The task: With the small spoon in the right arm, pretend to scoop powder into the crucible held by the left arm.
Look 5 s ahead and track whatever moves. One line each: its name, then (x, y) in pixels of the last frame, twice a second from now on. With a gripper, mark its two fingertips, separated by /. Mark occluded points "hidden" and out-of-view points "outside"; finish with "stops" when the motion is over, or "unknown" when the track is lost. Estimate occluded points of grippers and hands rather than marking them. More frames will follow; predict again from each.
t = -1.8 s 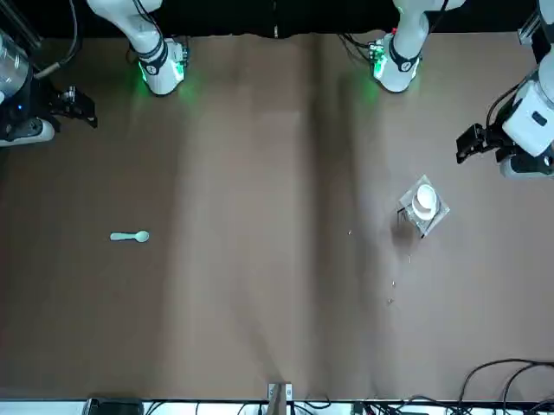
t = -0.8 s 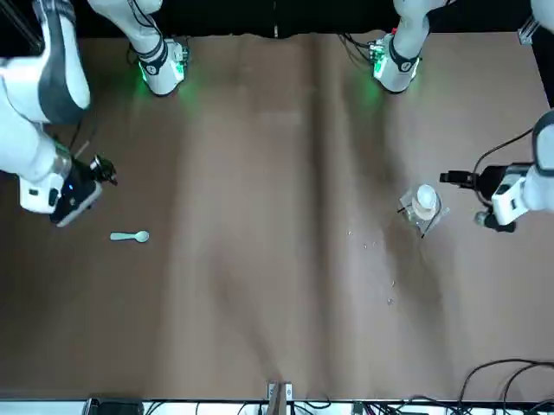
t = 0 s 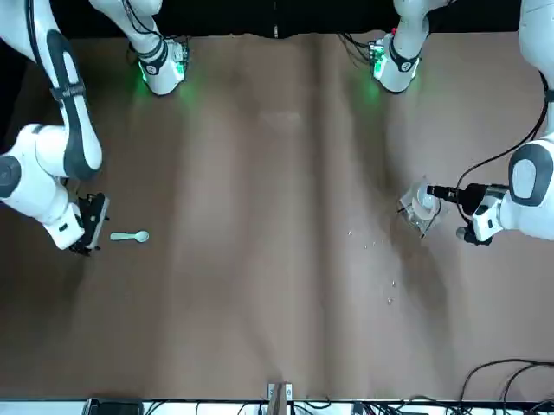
small pale green spoon: (131, 236) (131, 236) (131, 236) (131, 236) (131, 237) (131, 239) (145, 228) (161, 216) (177, 204) (211, 187) (231, 182)
small white crucible: (426, 196) (426, 196) (425, 196) (426, 198) (394, 198) (354, 199) (340, 202) (327, 205) (314, 207) (314, 212) (316, 216)
left gripper: (99, 249)/(90, 254) (113, 257)/(110, 248) (115, 249)/(114, 237) (116, 242)/(116, 232) (116, 240)/(116, 234) (116, 240)/(116, 236) (131, 226)/(132, 223) (148, 211)/(150, 208) (164, 196)/(167, 194) (198, 176)/(202, 173) (220, 169)/(224, 166)
right gripper: (428, 193)/(428, 188) (427, 195)/(426, 190) (429, 197)/(429, 192) (430, 199)/(430, 194) (399, 199)/(399, 195) (360, 199)/(359, 195) (345, 201)/(345, 197) (332, 204)/(332, 200) (319, 207)/(319, 202) (320, 210)/(319, 206) (322, 214)/(320, 210)

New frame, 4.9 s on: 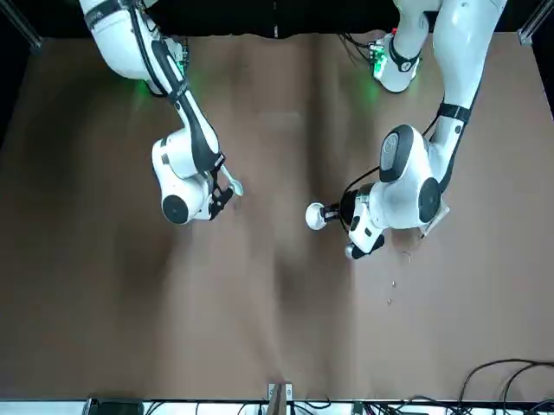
small pale green spoon: (230, 179) (234, 203) (229, 233) (233, 226) (242, 200) (256, 176) (267, 164) (269, 164) (246, 167) (202, 195) (164, 222)
small white crucible: (316, 216) (316, 216) (313, 217) (298, 213) (284, 206) (277, 203) (273, 205) (271, 206) (282, 213) (335, 228) (399, 213)
left gripper: (220, 166)/(223, 163) (224, 186)/(228, 184) (220, 216)/(225, 214) (225, 208)/(228, 205) (236, 178)/(238, 173) (256, 156)/(256, 149) (267, 146)/(267, 139) (270, 146)/(270, 139) (245, 150)/(243, 143) (198, 178)/(196, 172) (155, 208)/(155, 203)
right gripper: (322, 214)/(320, 210) (322, 214)/(320, 210) (319, 215)/(318, 210) (304, 211)/(303, 206) (289, 203)/(288, 198) (283, 200)/(281, 195) (278, 201)/(277, 195) (277, 201)/(275, 196) (288, 210)/(287, 204) (340, 226)/(340, 221) (404, 212)/(403, 208)

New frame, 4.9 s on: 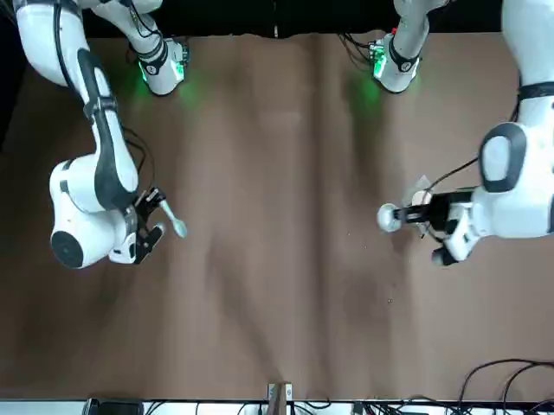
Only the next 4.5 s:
small pale green spoon: (171, 216) (147, 235) (133, 244) stops
small white crucible: (390, 218) (422, 202) (433, 194) (429, 193) stops
left gripper: (164, 200)/(162, 195) (134, 228)/(136, 224) (118, 244)/(119, 239) (118, 247)/(118, 242) (119, 243)/(119, 236) (124, 235)/(125, 222) (125, 213)/(125, 202) (125, 190)/(125, 181) (127, 167)/(127, 159) (121, 145)/(121, 138)
right gripper: (395, 216)/(394, 212) (425, 203)/(424, 199) (436, 196)/(435, 191) (433, 195)/(432, 190) (432, 196)/(431, 191) (432, 200)/(432, 193) (435, 199)/(433, 191) (437, 198)/(433, 188) (439, 195)/(435, 185) (447, 173)/(443, 165)

